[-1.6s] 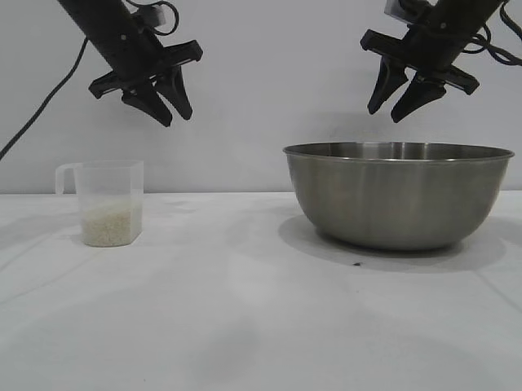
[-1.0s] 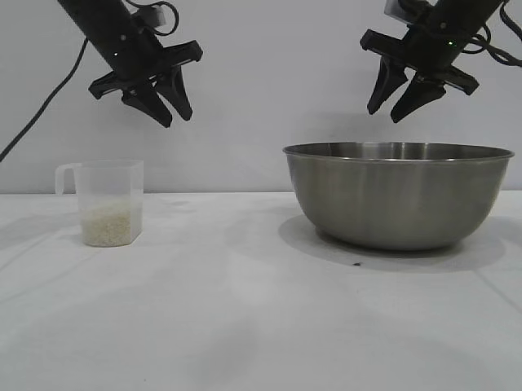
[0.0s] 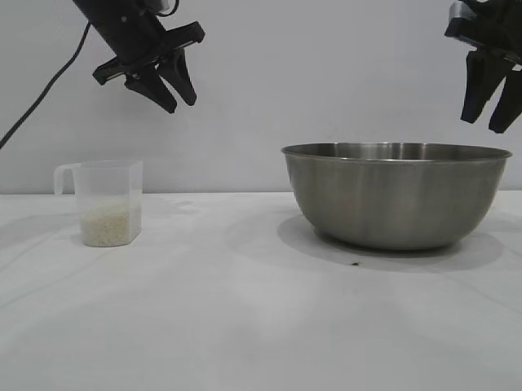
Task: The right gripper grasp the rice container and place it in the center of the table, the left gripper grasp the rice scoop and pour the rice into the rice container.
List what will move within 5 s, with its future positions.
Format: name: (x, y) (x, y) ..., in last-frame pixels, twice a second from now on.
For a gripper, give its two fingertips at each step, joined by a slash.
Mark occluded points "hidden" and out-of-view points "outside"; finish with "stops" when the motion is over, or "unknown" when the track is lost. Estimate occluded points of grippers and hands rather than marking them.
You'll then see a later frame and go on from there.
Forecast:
stainless steel bowl: (397, 194) (364, 197) (331, 201) (298, 204) stops
left gripper: (173, 112)/(193, 104) (173, 112)/(193, 105) (173, 113)/(193, 105) (173, 113)/(193, 105) (171, 112)/(191, 104) (169, 110)/(188, 102) (158, 93)/(177, 85) (157, 85)/(177, 76) (153, 55)/(173, 46) (151, 39)/(172, 30) (127, 38)/(149, 30)
right gripper: (468, 121)/(497, 131) (441, 141)/(464, 146) (413, 160)/(431, 161) (386, 179)/(398, 175) (411, 152)/(443, 152) (468, 103)/(510, 108) outside outside outside outside outside

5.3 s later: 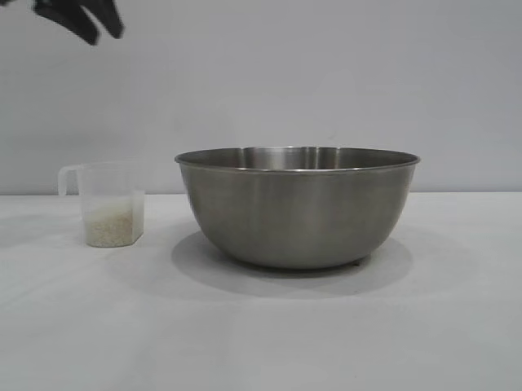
clear plastic measuring cup: (106, 203) (106, 203) (106, 203) (106, 203) (107, 203) (107, 203) (121, 163) (178, 90) (237, 97) (242, 127) (266, 108)
left gripper: (94, 43)/(118, 37) (73, 92)/(88, 80) (52, 141)/(58, 124) (32, 189)/(28, 168) (59, 188)/(55, 172) (88, 185)/(84, 175) (114, 145)/(113, 134) (169, 66)/(173, 52) (250, 57)/(255, 49) (276, 88)/(280, 79) (306, 71)/(312, 61)

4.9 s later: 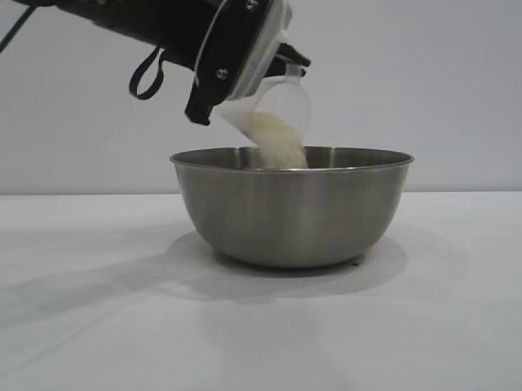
clear plastic measuring cup: (264, 109) (275, 101) (269, 68) (195, 53) (121, 98) (115, 146) (110, 195) (108, 211) stops
left gripper: (304, 72)/(310, 63) (315, 64)/(320, 55) (299, 40)/(300, 31) (202, 27)/(199, 20) (108, 73)/(105, 63) (93, 138)/(89, 126) (77, 202)/(74, 189) outside outside outside outside

